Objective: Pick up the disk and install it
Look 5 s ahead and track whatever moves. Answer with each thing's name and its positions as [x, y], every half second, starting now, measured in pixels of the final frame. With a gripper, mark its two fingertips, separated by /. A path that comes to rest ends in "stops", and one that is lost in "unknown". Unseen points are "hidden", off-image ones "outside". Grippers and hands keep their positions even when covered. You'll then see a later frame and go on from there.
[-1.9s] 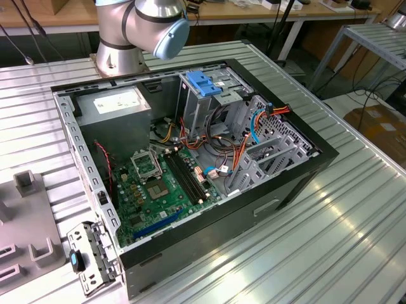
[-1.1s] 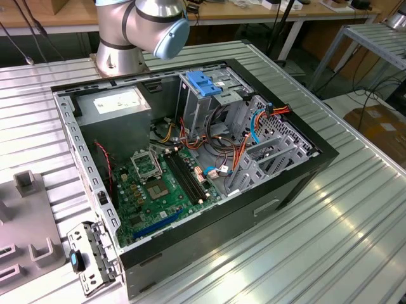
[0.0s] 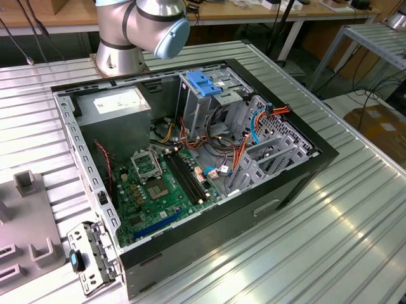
hard disk in blue caddy: hidden hidden [6, 92] [7, 90] [8, 85] [9, 81] [10, 77] [12, 72] [12, 69] [13, 67] [15, 65]

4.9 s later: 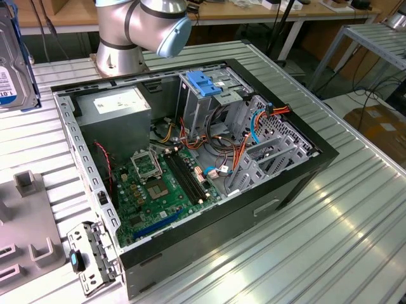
hard disk in blue caddy: [15, 65] [15, 65] [15, 65] [17, 63] [18, 63] [20, 63] [21, 63] [23, 62] [25, 62] [27, 61] [29, 61]

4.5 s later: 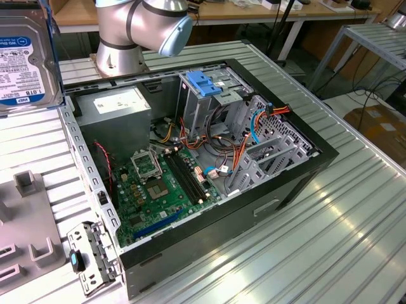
hard disk in blue caddy: [27, 61] [29, 61] [31, 60] [33, 60] [35, 59] [37, 59] [40, 58] [43, 58] [47, 58] [52, 57] [59, 57]
gripper: outside outside outside outside outside outside [0, 38]/[5, 50] [5, 37]/[10, 50] [10, 37]/[15, 49] [16, 36]/[21, 49] [25, 35]/[30, 48]

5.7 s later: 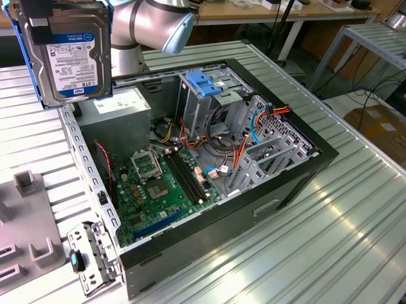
hard disk in blue caddy: [69, 56] [73, 57] [77, 58] [82, 58] [88, 57] [95, 57] [104, 56] [113, 56] [117, 56] [120, 55] [124, 56]
gripper: [40, 34]/[46, 46] [45, 36]/[50, 48] [49, 37]/[55, 49] [55, 37]/[61, 49] [60, 37]/[67, 49] [69, 36]/[75, 48] [83, 35]/[89, 47] [88, 36]/[95, 47] [93, 36]/[100, 47] [99, 36]/[106, 47] [100, 36]/[107, 47]

